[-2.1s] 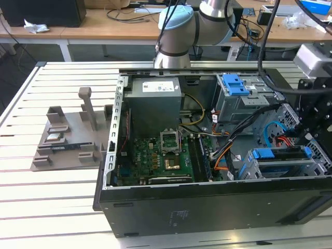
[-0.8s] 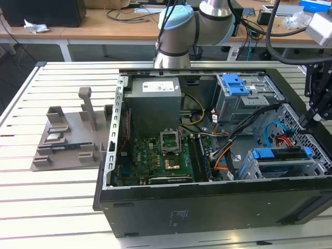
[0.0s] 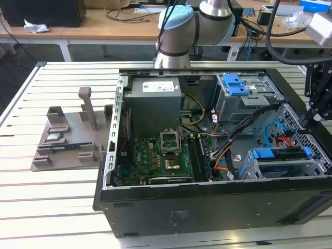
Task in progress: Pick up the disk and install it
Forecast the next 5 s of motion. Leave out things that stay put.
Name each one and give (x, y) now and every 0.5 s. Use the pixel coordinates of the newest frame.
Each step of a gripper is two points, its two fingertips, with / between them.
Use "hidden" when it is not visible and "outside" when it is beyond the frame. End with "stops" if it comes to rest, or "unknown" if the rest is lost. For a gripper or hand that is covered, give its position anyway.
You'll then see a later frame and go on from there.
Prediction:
gripper: (303, 125)/(303, 126) (300, 122)/(306, 130) (289, 127)/(295, 135) (286, 130)/(291, 139) (286, 131)/(291, 139) (287, 133)/(289, 136) (286, 138)/(287, 140) (285, 140)/(286, 143) (284, 142)/(286, 144) stops

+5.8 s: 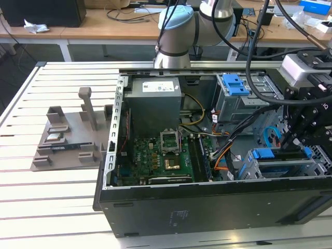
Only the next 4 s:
gripper: (283, 145)/(285, 147) (282, 145)/(284, 148) (284, 145)/(286, 148) (283, 147)/(285, 149) (283, 147)/(285, 149) (282, 145)/(286, 151) (286, 140)/(288, 143) (291, 134)/(291, 135) (296, 128)/(296, 128)

